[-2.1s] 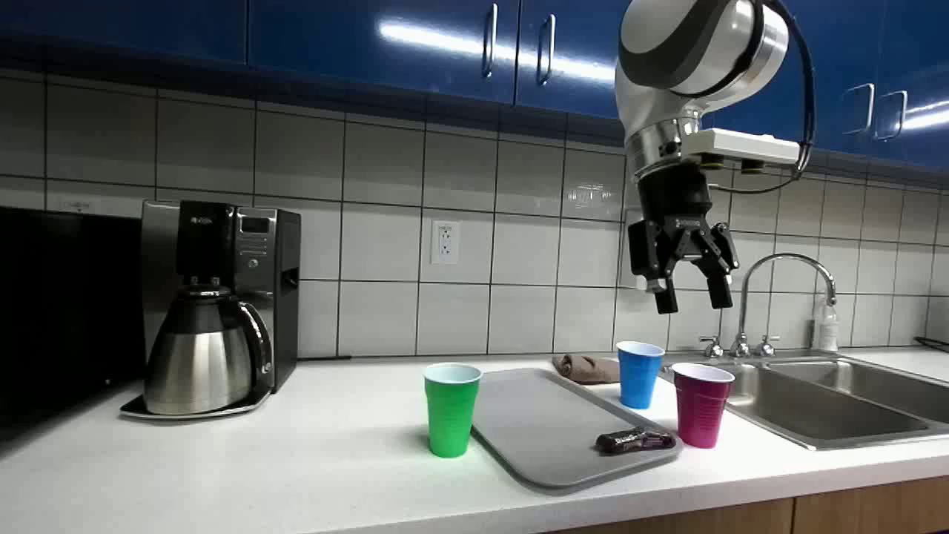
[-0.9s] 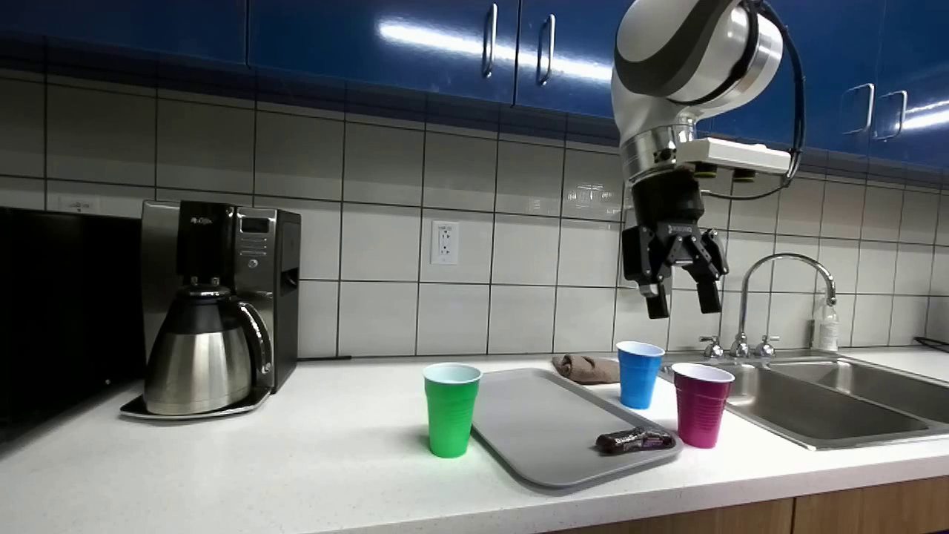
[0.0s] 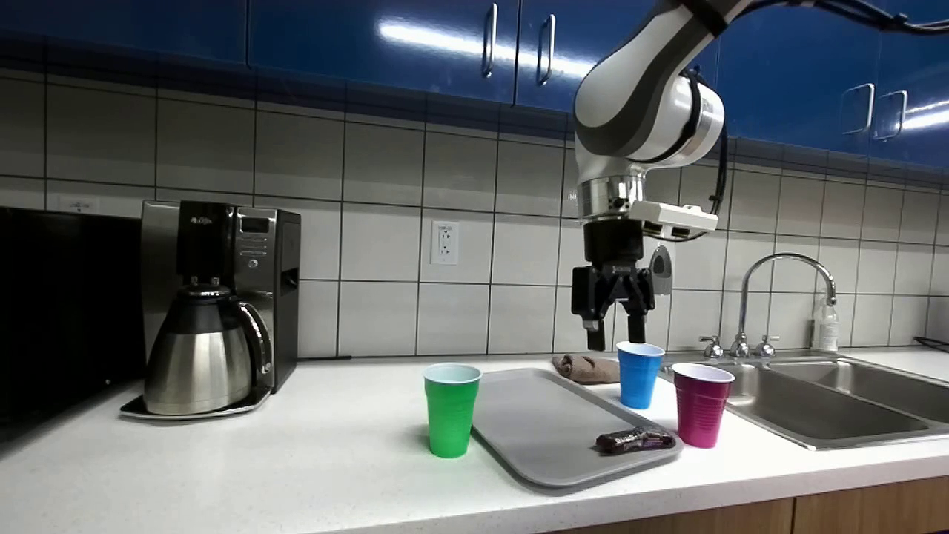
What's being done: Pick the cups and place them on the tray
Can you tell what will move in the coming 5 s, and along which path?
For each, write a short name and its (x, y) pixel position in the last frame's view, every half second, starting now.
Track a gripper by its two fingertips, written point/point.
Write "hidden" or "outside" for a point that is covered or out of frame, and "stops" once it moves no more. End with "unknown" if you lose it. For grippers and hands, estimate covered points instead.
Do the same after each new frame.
gripper: (636, 342)/(602, 350) (590, 345)/(560, 352) (551, 348)/(522, 355) (524, 342)/(496, 349) (507, 345)/(477, 357) (495, 356)/(456, 366) (488, 367)/(445, 376) (487, 375)/(443, 385) (481, 381)/(450, 388) (469, 387)/(464, 388) (467, 387)/(465, 387)

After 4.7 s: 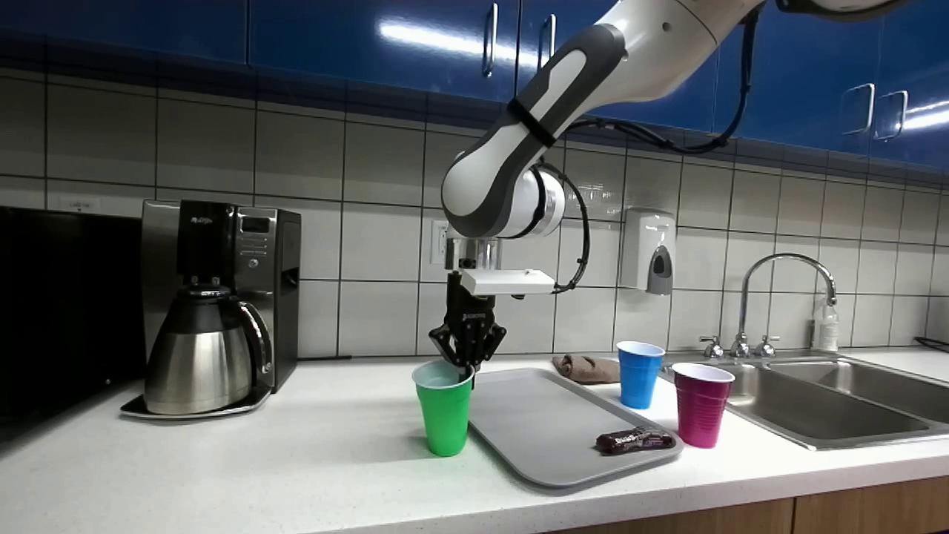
green plastic cup: (443, 408) (441, 401) (455, 380) (489, 380) (518, 390) (534, 403) (541, 410) (546, 415) stops
gripper: (467, 388)/(466, 388) (464, 382)/(463, 382) (478, 362)/(477, 363) (508, 360)/(507, 360) (538, 373)/(537, 373) (554, 385)/(553, 385) (561, 391)/(560, 391) (566, 391)/(555, 393) (573, 381)/(546, 385) (580, 359)/(549, 363) (602, 343)/(568, 348)

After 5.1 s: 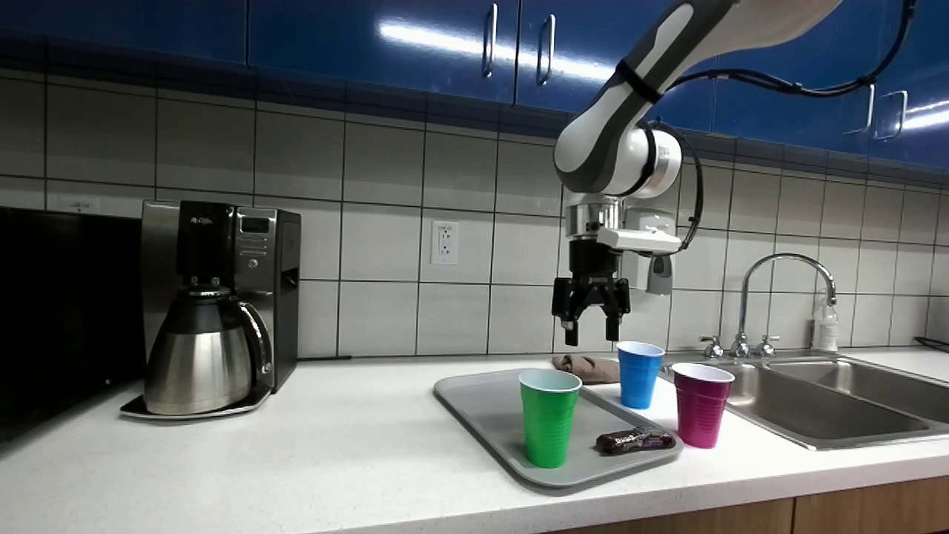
magenta plastic cup: (701, 403) (701, 403) (701, 403) (701, 403) (701, 403) (701, 403) (701, 403) (701, 403) (703, 402) (701, 394) (689, 384)
gripper: (609, 340)/(574, 346) (634, 331)/(593, 338) (661, 333)/(615, 340) (682, 339)/(634, 345) (691, 362)/(642, 370) (698, 372)/(648, 380) (702, 376)/(652, 384) (698, 383)/(664, 388) (683, 387)/(679, 388) (681, 383)/(679, 384) (669, 364)/(667, 365)

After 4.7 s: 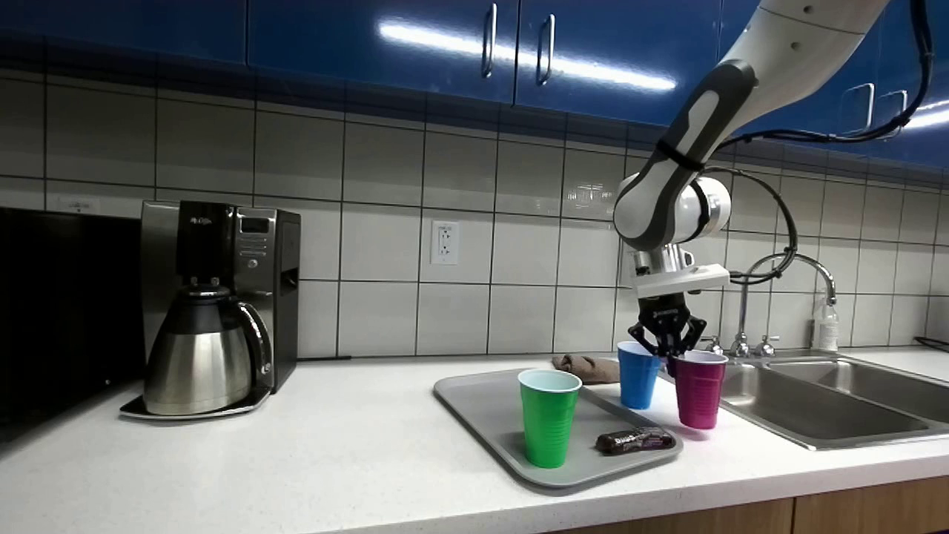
magenta plastic cup: (698, 389) (681, 380) (663, 371) (645, 374) (627, 380) (612, 387) (603, 390) stops
gripper: (676, 375)/(674, 375) (662, 359)/(660, 359) (641, 357)/(639, 358) (623, 360)/(621, 360) (607, 366)/(605, 367) (591, 371)/(589, 371) (590, 373)/(581, 375) (601, 367)/(566, 372) (605, 354)/(560, 360) (616, 339)/(571, 345) (639, 332)/(594, 336)

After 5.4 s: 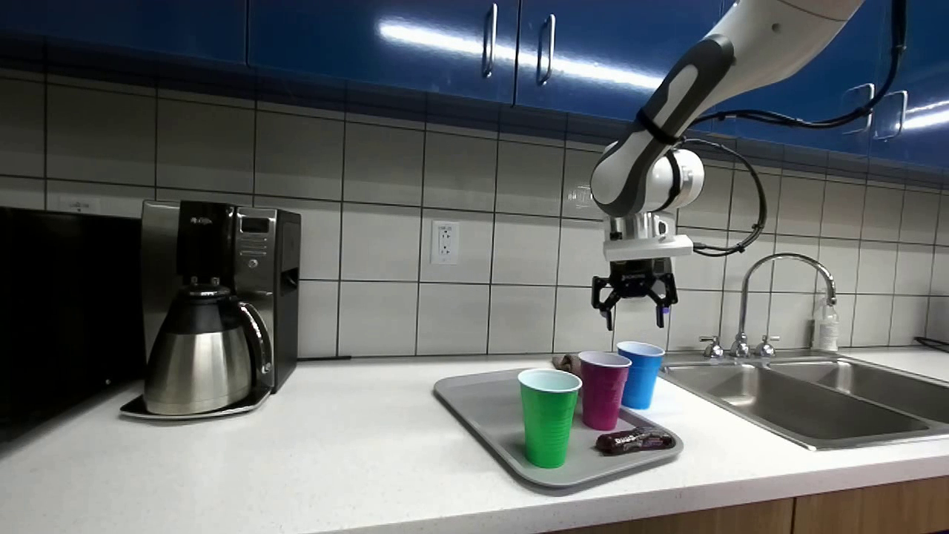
blue plastic cup: (639, 374) (639, 374) (639, 374) (640, 374) (642, 374) (643, 374) (639, 371) (633, 367) (628, 364) (600, 359) (569, 353)
gripper: (658, 326)/(612, 330) (682, 328)/(636, 332) (690, 336)/(644, 340) (694, 348)/(648, 353) (697, 358)/(652, 363) (691, 365)/(661, 368) (677, 365)/(670, 366) (670, 361)/(667, 361) (653, 350)/(650, 350) (618, 338)/(615, 338) (588, 335)/(585, 335)

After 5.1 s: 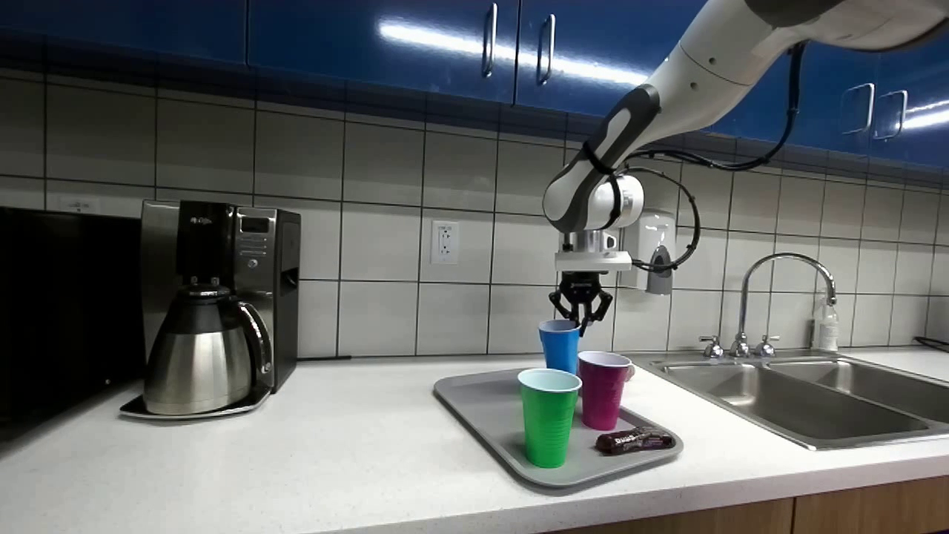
blue plastic cup: (560, 352) (544, 358) stops
gripper: (581, 337)/(578, 337) (564, 344)/(562, 344) (560, 349)/(558, 349) (568, 348)/(552, 348) (578, 343)/(541, 343) (583, 332)/(544, 332) (595, 327)/(554, 327) (609, 320)/(567, 320) (631, 317)/(587, 318) (652, 318)/(608, 320) (668, 315)/(624, 319)

